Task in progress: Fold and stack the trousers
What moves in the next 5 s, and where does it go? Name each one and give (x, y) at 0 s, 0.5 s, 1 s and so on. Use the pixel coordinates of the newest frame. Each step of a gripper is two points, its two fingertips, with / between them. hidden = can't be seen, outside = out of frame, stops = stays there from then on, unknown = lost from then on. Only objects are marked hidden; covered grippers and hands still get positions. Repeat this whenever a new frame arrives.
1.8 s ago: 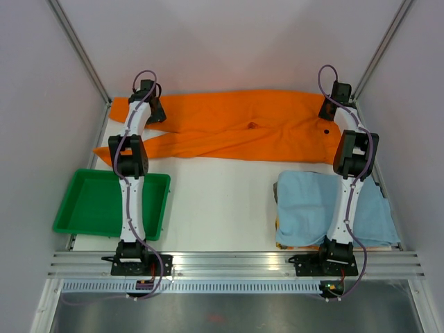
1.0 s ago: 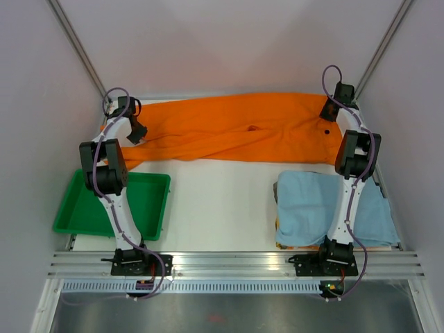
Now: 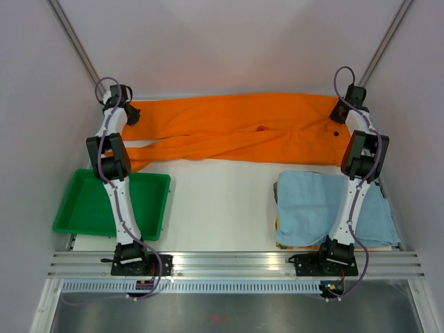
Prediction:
orange trousers: (247, 129) (250, 128) (248, 126) (248, 126) (248, 126) (248, 126) (248, 126) (248, 126) (248, 126) (244, 126) (233, 127)
robot's left gripper: (138, 120)/(138, 120) (145, 116)/(145, 116) (146, 109)/(146, 109) (119, 87)/(130, 72) (128, 146)/(143, 135) (131, 147)/(145, 137) (140, 151)/(154, 144) (143, 152)/(158, 146) (143, 152)/(158, 146) (141, 156)/(157, 149) (167, 148)/(183, 146)
robot's right gripper: (333, 118)/(333, 118) (339, 117)/(339, 117) (334, 108)/(335, 108) (330, 95)/(349, 101) (329, 147)/(347, 158) (330, 152)/(344, 163) (344, 148)/(344, 148) (345, 129)/(359, 139) (337, 150)/(347, 163) (342, 149)/(342, 149) (353, 129)/(353, 129)

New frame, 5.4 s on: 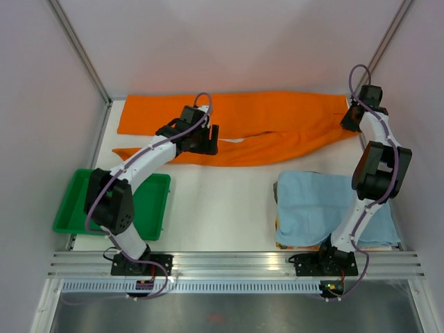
orange trousers: (234, 127) (236, 129) (233, 129) (229, 133) (228, 135) (228, 136) (228, 136) (220, 131) (212, 124) (212, 125) (218, 128)
robot's left gripper: (201, 149)/(217, 151) (217, 149)/(231, 153) (215, 156)/(215, 156) (209, 144)/(210, 144) (154, 148)/(172, 145) (154, 166)/(170, 160) (155, 166)/(162, 161) (143, 160)/(143, 160) (133, 125)/(133, 125) (126, 121)/(126, 121) (145, 140)/(145, 140)
robot's right gripper: (345, 127)/(345, 127) (340, 144)/(340, 144) (342, 143)/(342, 143) (341, 147)/(341, 147) (342, 149)/(342, 149) (342, 149)/(342, 149) (342, 149)/(342, 149) (342, 149)/(342, 149) (344, 135)/(344, 135) (349, 123)/(349, 123) (347, 129)/(349, 130)

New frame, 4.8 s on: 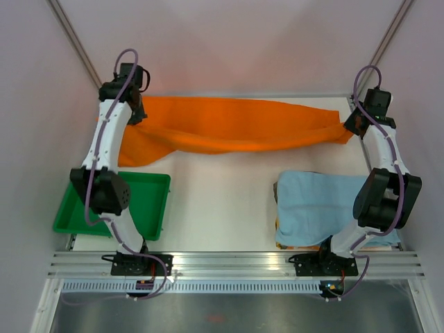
orange trousers: (213, 126) (228, 131) (236, 134) (234, 134) (231, 131) (230, 126) (226, 123) (228, 132) stops
robot's left gripper: (133, 125)/(133, 125) (149, 128)/(149, 128) (148, 131)/(148, 131) (144, 133)/(144, 133) (141, 133)/(141, 133) (140, 128)/(140, 128) (127, 110)/(127, 110) (155, 141)/(156, 141) (108, 134)/(128, 122) (110, 160)/(126, 145) (113, 162)/(128, 147)
robot's right gripper: (349, 127)/(349, 127) (338, 130)/(352, 137) (328, 118)/(341, 124) (326, 136)/(330, 137) (327, 126)/(327, 126) (327, 98)/(327, 98) (340, 77)/(340, 77) (323, 104)/(335, 107) (341, 112)/(359, 119) (337, 144)/(349, 153) (340, 140)/(341, 141)

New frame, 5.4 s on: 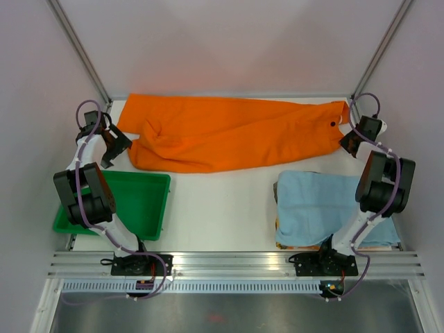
orange trousers: (229, 133) (232, 137) (234, 139) (233, 140) (227, 141) (214, 143) (213, 143) (213, 143) (229, 140) (244, 138) (245, 139)
robot's left gripper: (114, 164)/(129, 149) (107, 160)/(123, 145) (114, 165)/(128, 149) (132, 172)/(142, 160) (118, 160)/(118, 160) (96, 169)/(109, 154) (101, 160)/(117, 145) (107, 158)/(125, 144) (96, 162)/(114, 147) (98, 176)/(112, 159) (126, 191)/(138, 174)
robot's right gripper: (344, 143)/(344, 143) (346, 167)/(346, 167) (343, 155)/(351, 162) (335, 160)/(344, 167) (336, 157)/(345, 164) (337, 156)/(345, 163) (327, 152)/(338, 160) (322, 154)/(327, 156) (349, 132)/(349, 132) (353, 128)/(363, 133) (346, 139)/(361, 148)

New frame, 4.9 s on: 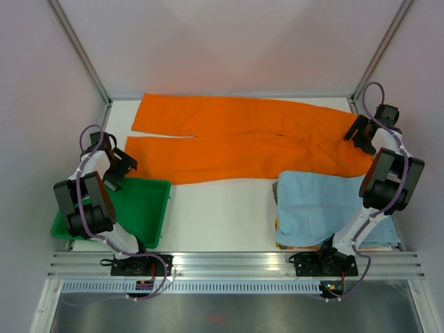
green plastic tray: (111, 210) (111, 210) (115, 195) (113, 206) (114, 213) stops
robot's left gripper: (122, 187)/(135, 170) (127, 189)/(136, 172) (133, 172)/(134, 167) (132, 179)/(133, 178) (125, 186)/(125, 184) (114, 187)/(124, 168) (124, 172)/(133, 154) (135, 179)/(142, 166) (137, 173)/(137, 173) (137, 160)/(137, 160) (129, 170)/(137, 158)
robot's right gripper: (345, 139)/(360, 148) (346, 141)/(361, 152) (350, 142)/(365, 155) (350, 148)/(365, 160) (346, 148)/(360, 161) (344, 150)/(358, 162) stops

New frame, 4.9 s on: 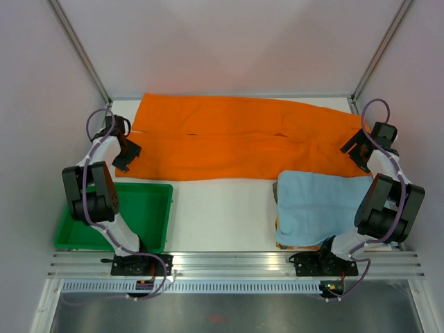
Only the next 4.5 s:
orange trousers: (243, 139) (243, 139) (244, 139) (244, 138) (249, 137) (252, 135) (253, 134) (250, 130) (240, 124) (250, 123)
robot's left gripper: (129, 169)/(137, 157) (135, 181)/(142, 169) (137, 178)/(141, 170) (139, 169)/(139, 169) (134, 151)/(134, 151) (134, 146)/(134, 146) (133, 146)/(133, 146) (130, 140)/(130, 140) (125, 120)/(125, 120) (134, 107)/(134, 107)
robot's right gripper: (343, 151)/(357, 164) (341, 153)/(355, 166) (341, 153)/(355, 166) (342, 153)/(356, 166) (338, 162)/(350, 176) (337, 165)/(347, 181) (343, 168)/(343, 168) (352, 153)/(352, 153) (356, 135)/(356, 135) (348, 121)/(348, 121)

